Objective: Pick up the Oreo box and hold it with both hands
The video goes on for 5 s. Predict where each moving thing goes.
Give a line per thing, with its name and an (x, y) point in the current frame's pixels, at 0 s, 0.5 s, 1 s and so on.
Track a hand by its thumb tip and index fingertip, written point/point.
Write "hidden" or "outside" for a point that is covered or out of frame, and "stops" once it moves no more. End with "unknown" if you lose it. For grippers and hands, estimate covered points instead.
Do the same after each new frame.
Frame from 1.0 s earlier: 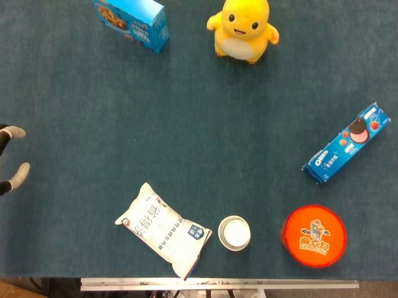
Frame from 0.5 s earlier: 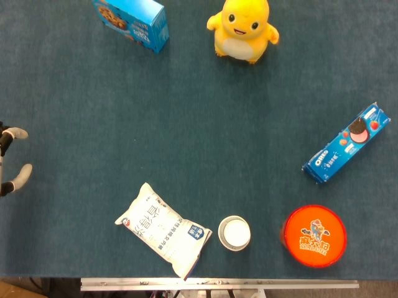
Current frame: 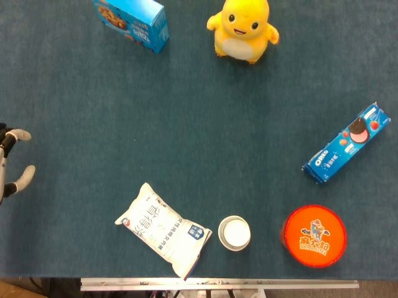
blue Oreo box: (346, 143) (346, 143) (346, 143) (346, 143) (346, 143) (346, 143) (347, 147) (345, 152) (340, 153) (333, 141) (305, 122)
left robot hand: (33, 167)/(30, 138) (35, 169)/(33, 140) (33, 171)/(31, 142) (33, 173)/(30, 144) (34, 174)/(31, 146) (32, 176)/(30, 148) (33, 177)/(31, 148) (35, 178)/(33, 150) (37, 178)/(34, 150) (50, 176)/(49, 147) (93, 172)/(94, 136)
right robot hand: outside (397, 151)/(392, 101) (392, 148)/(381, 99) (385, 150)/(369, 104) (376, 148)/(358, 106) (373, 149)/(356, 107) (376, 148)/(363, 113) (375, 151)/(366, 122) (371, 153)/(366, 125) (364, 142)/(361, 112) (337, 124)/(335, 92)

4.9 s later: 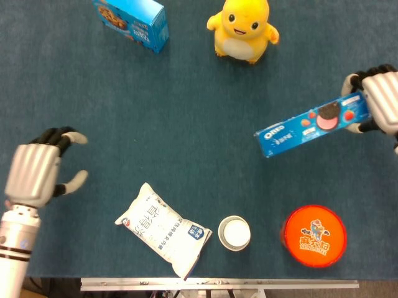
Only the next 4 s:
blue Oreo box: (313, 124) (270, 111) (234, 109) (209, 112) (192, 116) (181, 122) (174, 127) stops
left robot hand: (85, 173)/(86, 141) (126, 171)/(126, 117) (149, 165)/(146, 103) (162, 160)/(156, 97) (163, 157)/(154, 95) (162, 153)/(152, 97) (160, 151)/(152, 106) (159, 151)/(151, 118) (159, 148)/(149, 119)
right robot hand: (346, 127)/(344, 94) (303, 114)/(302, 81) (267, 111)/(264, 78) (242, 114)/(239, 81) (224, 119)/(222, 87) (213, 126)/(210, 94) (206, 131)/(204, 100) (206, 133)/(205, 102) (205, 134)/(200, 94)

